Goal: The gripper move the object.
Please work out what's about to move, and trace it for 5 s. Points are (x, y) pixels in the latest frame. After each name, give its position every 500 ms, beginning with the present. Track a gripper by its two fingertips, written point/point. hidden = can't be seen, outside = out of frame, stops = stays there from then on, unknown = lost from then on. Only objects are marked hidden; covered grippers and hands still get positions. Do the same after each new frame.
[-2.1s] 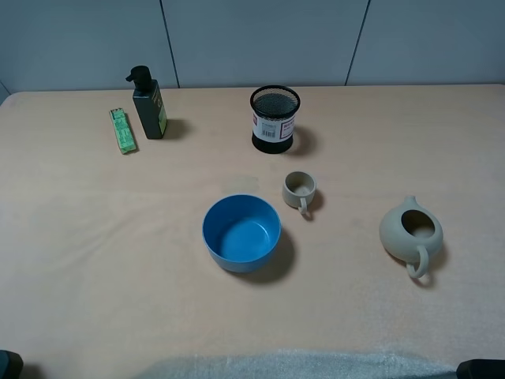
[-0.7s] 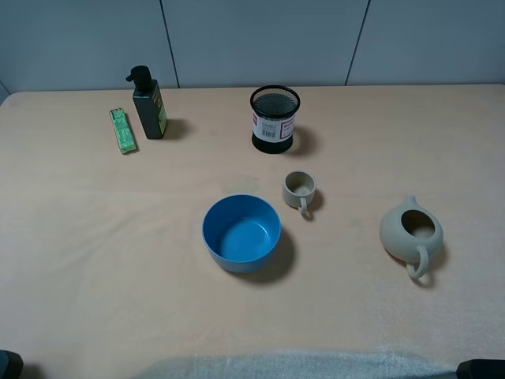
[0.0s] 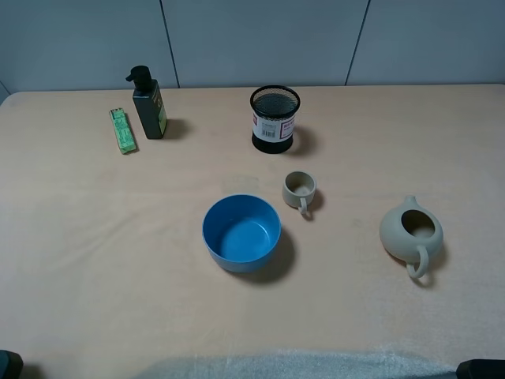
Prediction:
black robot gripper: outside (466, 63)/(503, 46) (423, 43)/(477, 28) (373, 21)/(441, 8) (344, 17)/(407, 8) (323, 35)/(380, 27) (303, 63)/(354, 56) (288, 87)/(335, 80) (274, 109)/(319, 102) (274, 118)/(317, 111) (279, 122)/(312, 116)

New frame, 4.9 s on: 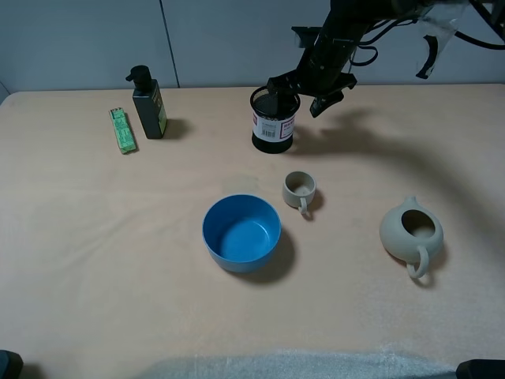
black mesh pen holder with white label: (275, 119) (277, 119) (279, 118) (282, 100) (285, 82) (255, 80) (213, 94) (170, 127) (149, 162) (138, 182) (138, 197)
black robot gripper: (278, 123)/(313, 116) (284, 119)/(306, 115) (290, 115)/(299, 113) (295, 95)/(299, 95) (298, 76)/(302, 77) (269, 74)/(273, 74) (229, 87)/(234, 87) (188, 117)/(193, 116) (169, 149)/(174, 148) (159, 169)/(164, 167) (158, 185)/(163, 182)

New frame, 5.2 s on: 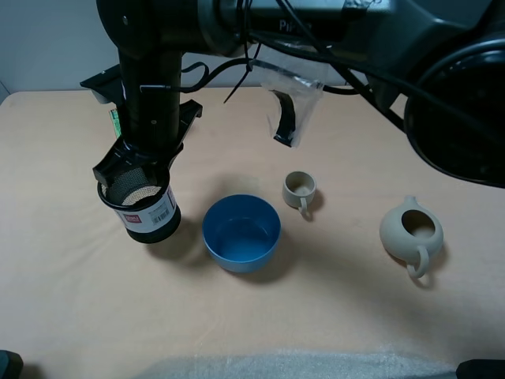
black mesh pen holder with white label: (140, 204) (149, 219) (157, 216) (160, 214) stops
black robot gripper: (159, 191)/(164, 189) (167, 205)/(171, 203) (168, 205)/(179, 195) (162, 213)/(192, 179) (160, 204)/(196, 167) (145, 169)/(190, 126) (154, 101)/(214, 54) (232, 77)/(292, 41) (351, 79)/(415, 44) (448, 102)/(503, 68) (482, 122)/(503, 88)

